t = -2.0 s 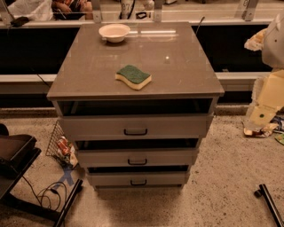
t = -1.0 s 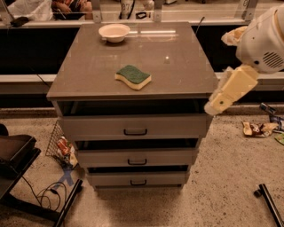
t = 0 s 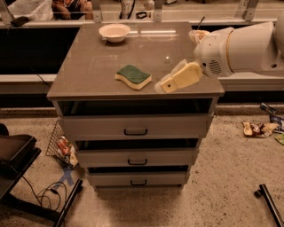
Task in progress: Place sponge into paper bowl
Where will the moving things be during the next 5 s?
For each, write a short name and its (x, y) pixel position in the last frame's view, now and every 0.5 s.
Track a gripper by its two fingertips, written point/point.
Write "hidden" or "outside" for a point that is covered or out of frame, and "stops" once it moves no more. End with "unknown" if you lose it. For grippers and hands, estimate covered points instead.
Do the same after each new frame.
green and yellow sponge: (133, 77) (133, 77) (133, 77) (133, 77) (133, 77) (132, 76) (131, 75) (130, 75) (127, 64) (126, 47) (126, 33)
robot gripper: (158, 88)/(190, 34) (154, 86)/(186, 34) (138, 81)/(170, 34) (129, 83)/(158, 44) (125, 85)/(150, 53) (124, 83)/(142, 61) (125, 79)/(136, 64) (125, 78)/(135, 64) (123, 67)/(132, 54) (121, 50)/(130, 37) (120, 34)/(130, 22)

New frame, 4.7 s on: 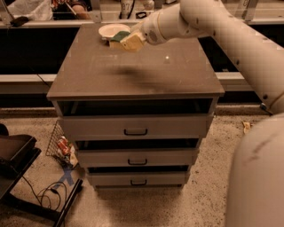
green and yellow sponge: (126, 41) (126, 29) (127, 16) (125, 15) (124, 11) (121, 12) (118, 13) (116, 14) (114, 15) (112, 16) (112, 17)
robot gripper: (122, 43)/(131, 30) (120, 30)/(130, 18) (121, 16)/(130, 6) (119, 15)/(127, 5) (118, 12)/(125, 3) (114, 13)/(122, 5) (111, 15)/(118, 7) (109, 16)/(116, 8) (106, 17)/(114, 10) (105, 19)/(113, 11) (104, 20)/(112, 12)

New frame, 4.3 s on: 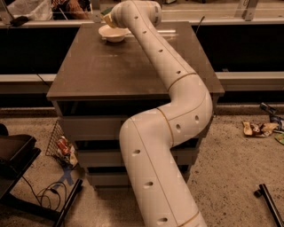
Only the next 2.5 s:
robot gripper: (105, 18)/(113, 11) (104, 19)/(113, 12) (103, 20)/(112, 13) (103, 21)/(112, 14) (102, 22)/(113, 14) (101, 23)/(114, 14)

